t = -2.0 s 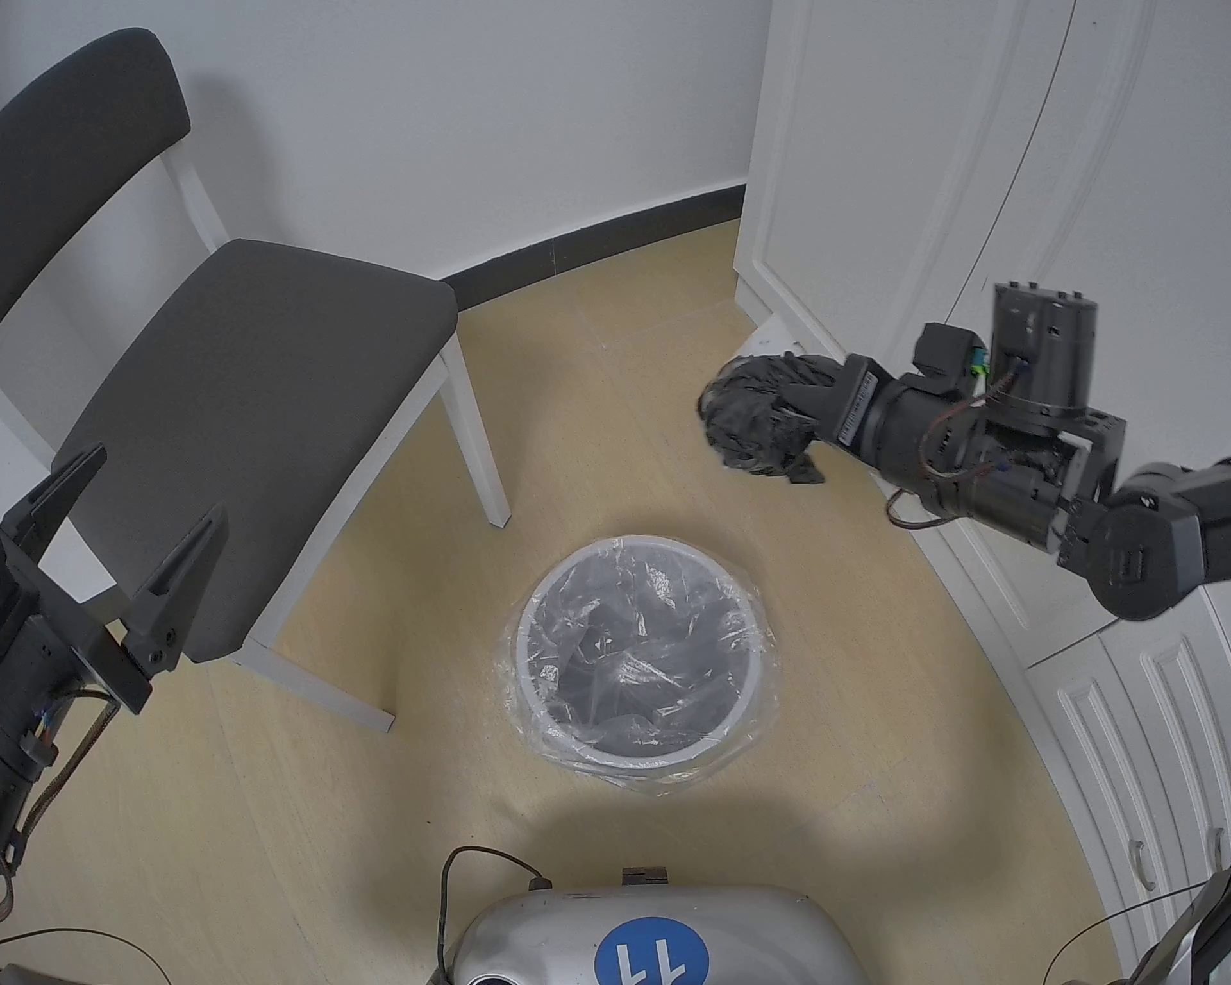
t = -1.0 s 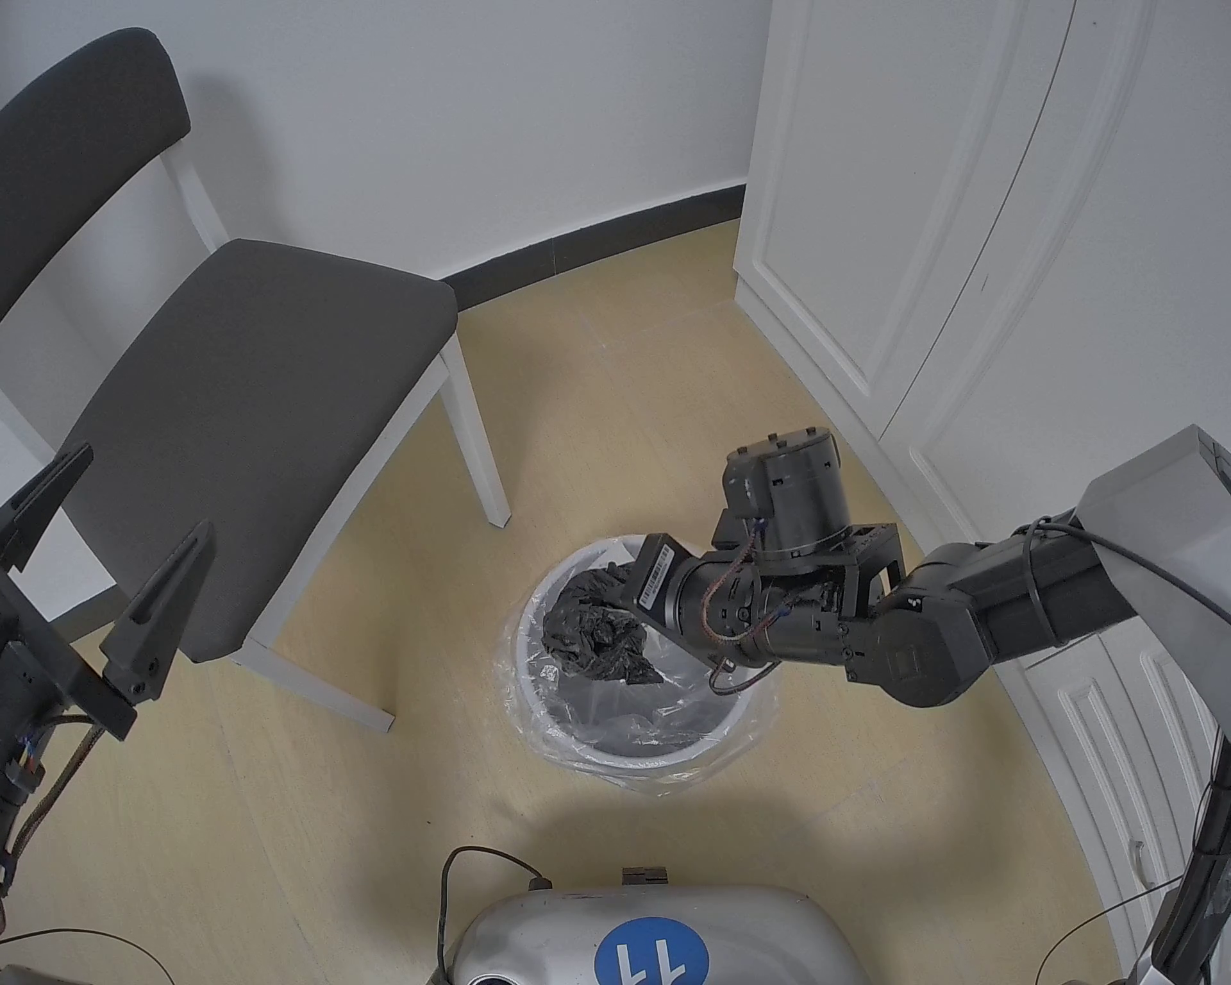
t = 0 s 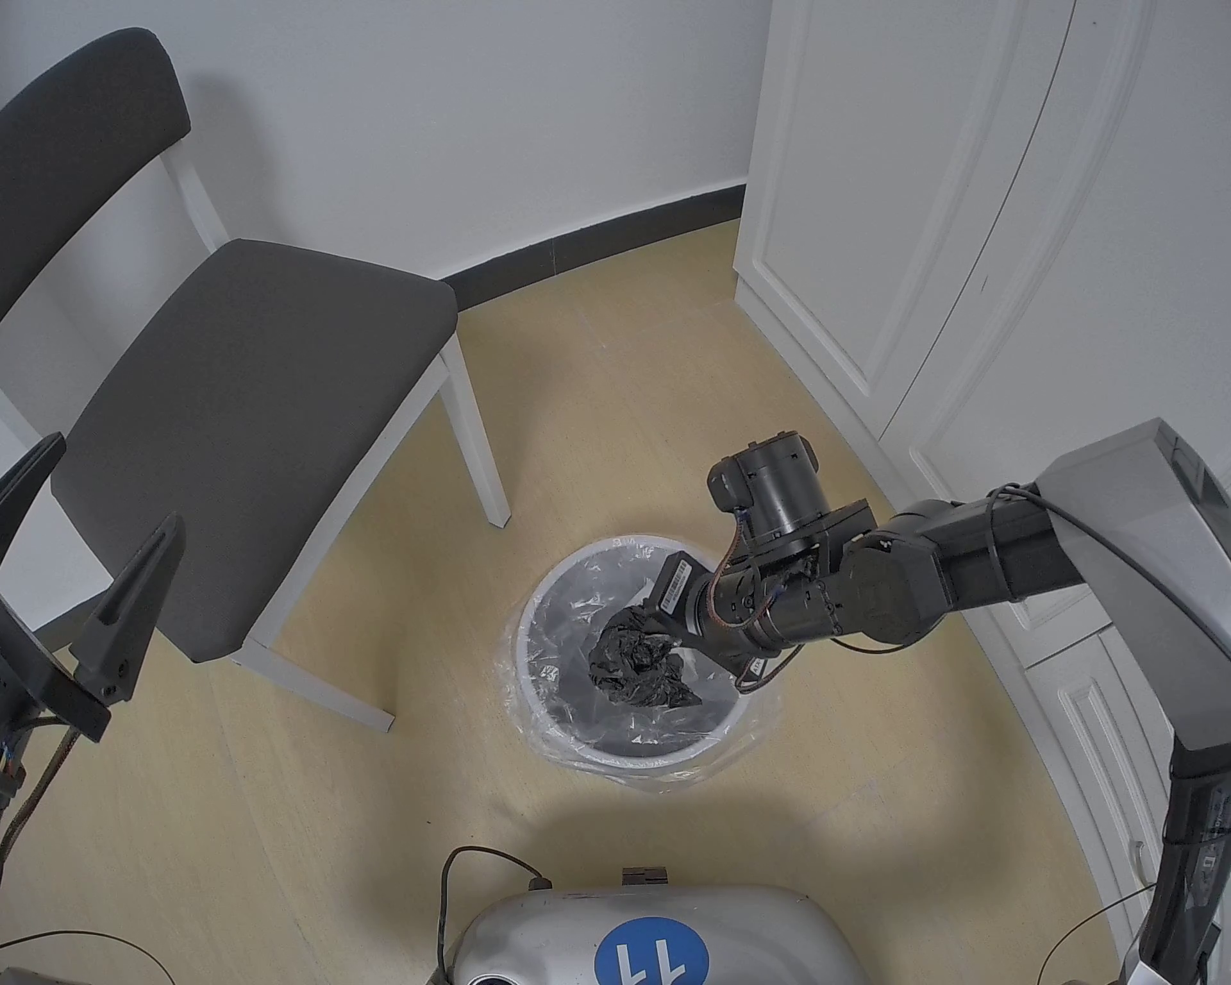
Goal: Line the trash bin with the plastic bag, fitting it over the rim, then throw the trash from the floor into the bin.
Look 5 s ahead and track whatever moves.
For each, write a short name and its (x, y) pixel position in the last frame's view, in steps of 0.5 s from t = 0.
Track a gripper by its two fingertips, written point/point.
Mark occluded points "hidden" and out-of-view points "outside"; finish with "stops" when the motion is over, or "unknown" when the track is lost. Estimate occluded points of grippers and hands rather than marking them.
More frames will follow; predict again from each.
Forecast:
crumpled black plastic bag: (640, 658) (614, 608) (615, 691) (623, 675) (626, 655) (615, 646) (618, 664) (617, 673) (596, 665) (583, 660) (583, 660)
white plastic wrapper: (683, 670) (660, 623) (664, 696) (668, 681) (668, 663) (655, 654) (657, 673) (656, 681) (644, 674) stops
robot's left gripper: (61, 441)/(174, 517) (61, 443)/(174, 520) (56, 442)/(170, 523) (60, 448)/(175, 532) (72, 464)/(190, 554) (75, 467)/(194, 560) stops
robot's right gripper: (648, 631)/(653, 635) (633, 573)/(636, 577) (626, 663)/(630, 666) (633, 644)/(637, 648) (638, 633)/(641, 637) (630, 610)/(633, 613) (633, 638)/(636, 642) (630, 648)/(634, 651) (601, 618)/(661, 679) (603, 610)/(663, 673) (604, 592)/(685, 637)

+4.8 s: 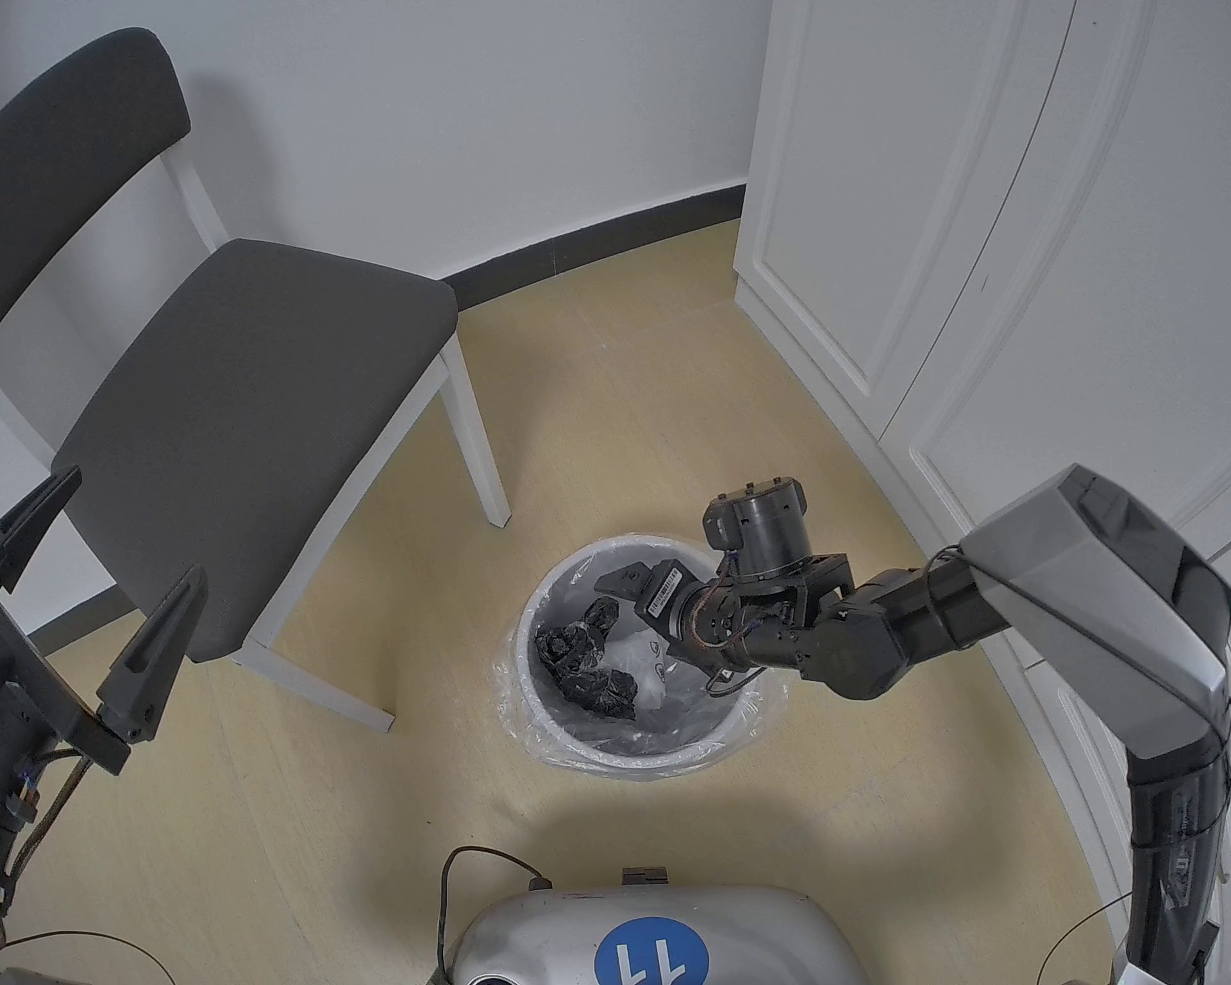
robot's left gripper: (76, 472)/(196, 567) (81, 476)/(202, 575) (77, 476)/(197, 571) outside/(94, 462) (2, 405)/(96, 410) outside/(74, 333) outside outside outside outside outside
robot's right gripper: (601, 588)/(670, 647) (658, 649)/(754, 635) (824, 615)/(918, 576) (929, 529)/(1021, 499) (1005, 463)/(1090, 450) (1050, 424)/(1128, 436) (1199, 352)/outside outside outside outside outside

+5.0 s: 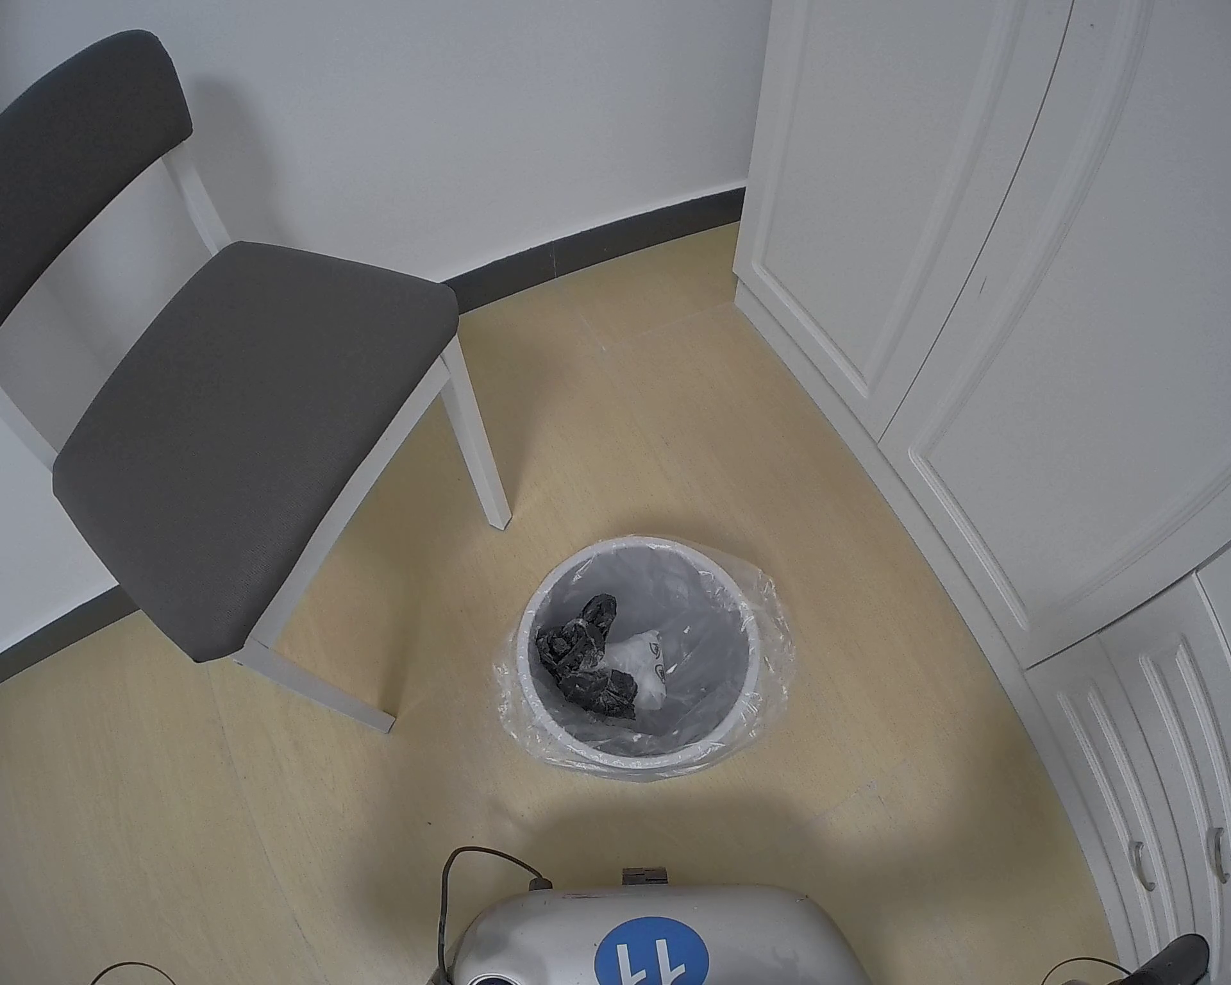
robot's left gripper: outside outside outside outside/(55, 802) outside/(71, 819) outside/(61, 815) outside/(46, 810) (19, 809)/(98, 834) (27, 811)/(113, 846) (34, 813)/(119, 851) (57, 826)/(147, 874)
robot's right gripper: outside outside outside (1210, 773)/outside (1169, 814)/outside (1152, 832)/outside (1167, 817)/outside (1170, 813)/outside (1173, 810)/outside (1169, 814)/outside (1156, 828)/(1229, 773)

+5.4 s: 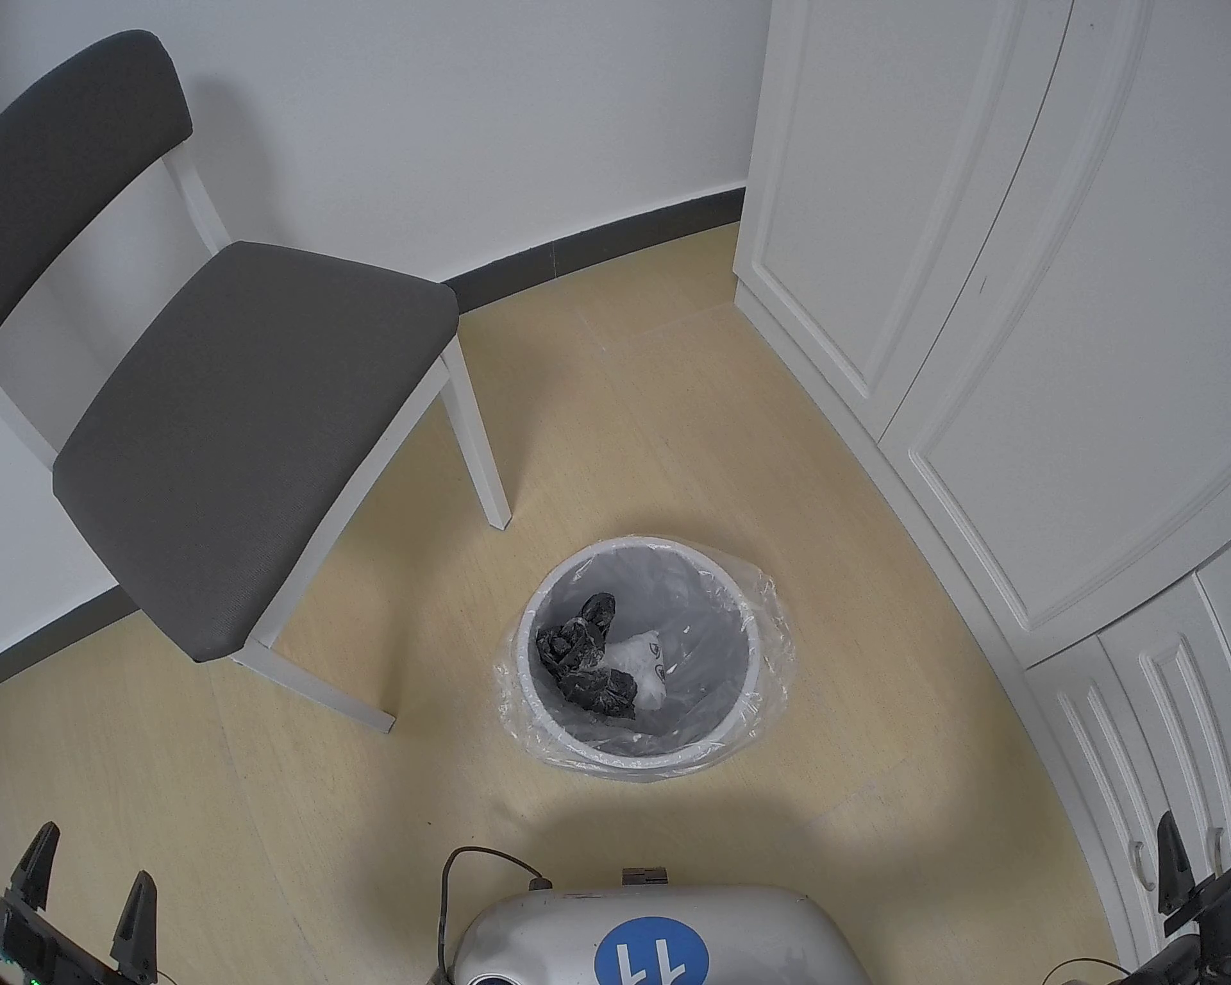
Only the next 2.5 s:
robot's right gripper: (1170, 814)/outside (1144, 841)/(1220, 775) (1168, 815)/(1228, 781) (1150, 835)/(1214, 786) stops

